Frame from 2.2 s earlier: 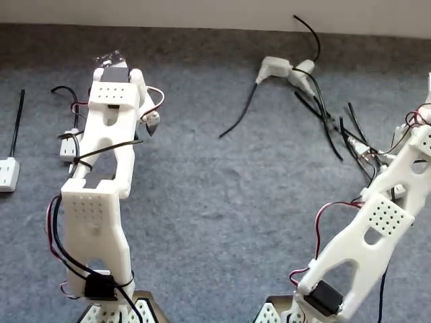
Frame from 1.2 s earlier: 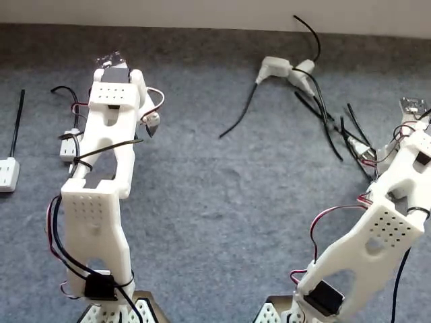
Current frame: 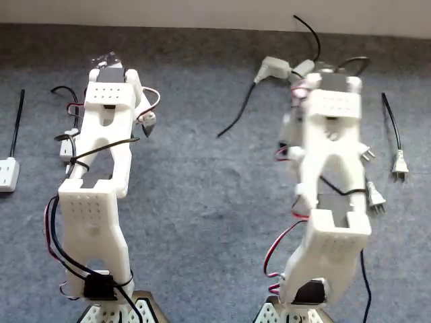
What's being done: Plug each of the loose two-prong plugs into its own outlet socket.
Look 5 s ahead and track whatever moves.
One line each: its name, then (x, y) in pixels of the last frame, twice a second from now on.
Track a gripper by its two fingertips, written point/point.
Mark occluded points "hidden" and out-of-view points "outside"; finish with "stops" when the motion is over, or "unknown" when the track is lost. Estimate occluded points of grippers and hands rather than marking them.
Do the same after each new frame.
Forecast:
white two-prong plug with black cord: (375, 196) (375, 196) (375, 196) (375, 196) (375, 196) hidden hidden hidden hidden (290, 207) (290, 207)
left gripper: (147, 137)/(133, 140) (135, 135)/(122, 141) (135, 135)/(122, 142) (136, 135)/(123, 142) (136, 135)/(123, 142) (136, 136)/(123, 143) (136, 137)/(123, 143) (136, 137)/(123, 143) (122, 139)/(110, 146) (100, 143)/(90, 151) (118, 148)/(105, 155)
right gripper: (284, 156)/(302, 160) (206, 168)/(222, 166) (253, 163)/(271, 162) (301, 158)/(319, 159) (342, 157)/(361, 160) (358, 173)/(377, 180) (362, 184)/(383, 190) (358, 192)/(382, 193) (300, 192)/(322, 189) (209, 190)/(227, 182) (277, 170)/(295, 170)

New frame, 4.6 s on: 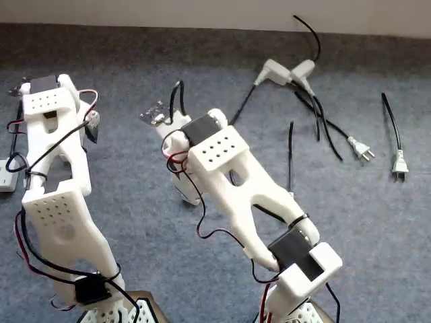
white two-prong plug with black cord: (290, 207) (290, 207) (290, 207) (292, 209) (294, 211) hidden hidden (131, 186) stops
left gripper: (96, 143)/(86, 152) (123, 149)/(110, 156) (127, 153)/(115, 159) (127, 152)/(115, 159) (127, 152)/(115, 159) (98, 153)/(84, 161) (61, 154)/(46, 164) (24, 161)/(11, 172) (69, 144)/(56, 154) (107, 161)/(93, 168) (139, 187)/(124, 191)
right gripper: (191, 190)/(208, 181) (299, 166)/(317, 167) (290, 206)/(310, 205) (289, 208)/(306, 208) (288, 209)/(302, 211) (227, 197)/(240, 195) (156, 182)/(170, 175) (131, 164)/(153, 155) (201, 116)/(225, 112) (239, 107)/(264, 106) (264, 110)/(289, 110)

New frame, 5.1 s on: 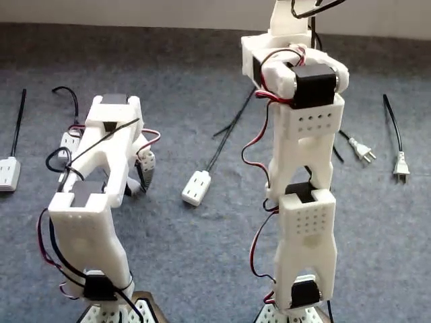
white two-prong plug with black cord: (133, 186) (132, 183) (132, 181) (124, 186) (105, 191) (77, 196) (61, 200) (66, 202) (75, 200) (87, 197) (99, 193)
white outlet socket with curved black cord: (70, 145) (70, 145) (70, 145) hidden hidden hidden (57, 152) (58, 152) hidden hidden hidden
left gripper: (145, 192)/(130, 196) (144, 179)/(129, 184) (145, 172)/(130, 179) (134, 183)/(120, 191) (111, 185)/(97, 194) (68, 189)/(55, 198) (41, 196)/(28, 205) (56, 200)/(42, 208) (72, 197)/(57, 205) (88, 191)/(73, 198) (104, 185)/(90, 191)
right gripper: (269, 110)/(294, 110) (269, 110)/(294, 110) (269, 110)/(294, 110) (269, 110)/(294, 110) (269, 110)/(294, 110) (268, 111)/(293, 110) (267, 111)/(291, 111) (266, 112)/(289, 111) (262, 113)/(284, 111) (255, 115)/(277, 112) (249, 117)/(271, 113)

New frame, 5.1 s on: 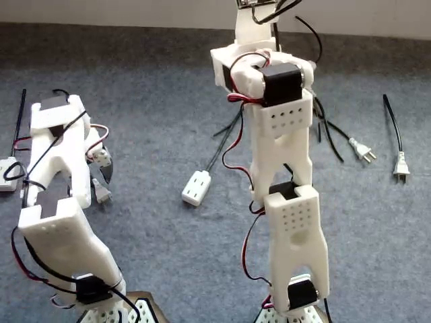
white two-prong plug with black cord: (101, 192) (102, 197) (102, 199) (102, 199) (103, 201) (102, 201) (99, 202) (93, 206) (88, 209) (89, 205) (90, 201)
left gripper: (108, 184)/(93, 190) (112, 199)/(97, 203) (104, 191)/(88, 196) (122, 182)/(90, 193) (125, 194)/(101, 200) (119, 203)/(99, 207) (113, 209)/(96, 213) (107, 212)/(89, 216) (101, 215)/(83, 219) (105, 206)/(82, 211) (109, 197)/(81, 204)

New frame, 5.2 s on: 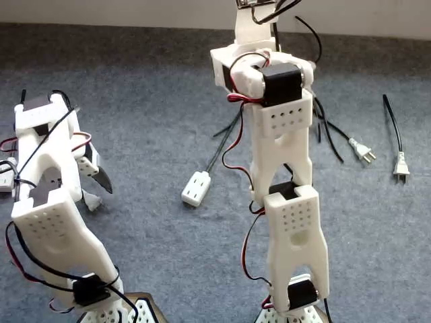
white two-prong plug with black cord: (91, 200) (92, 201) (91, 202) (90, 202) (90, 202) (86, 204) (63, 211) (44, 211) stops
left gripper: (111, 193)/(81, 201) (118, 203)/(89, 207) (114, 205)/(86, 210) (109, 209)/(84, 215) (98, 197)/(85, 201) (97, 202)/(88, 203) (72, 209)/(62, 212) (53, 211)/(38, 215) (57, 204)/(28, 215) (62, 209)/(34, 219) (57, 214)/(36, 222)

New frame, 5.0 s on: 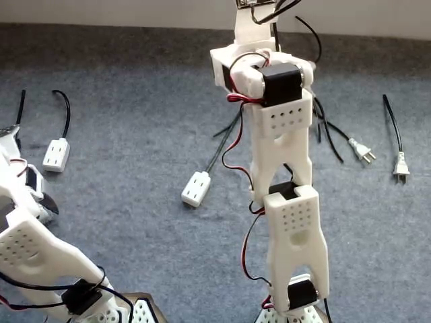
white two-prong plug with black cord: (42, 213) (41, 213) (41, 213) hidden hidden (27, 219) (28, 219) (45, 216) (48, 214) stops
left gripper: (57, 214)/(36, 222) (61, 213)/(36, 222) (65, 212)/(35, 223) (59, 217)/(32, 227) (48, 217)/(25, 227) (38, 218)/(21, 227) (39, 221)/(23, 228) (56, 214)/(39, 223) (63, 208)/(39, 221) (62, 207)/(38, 219) (49, 207)/(34, 214)

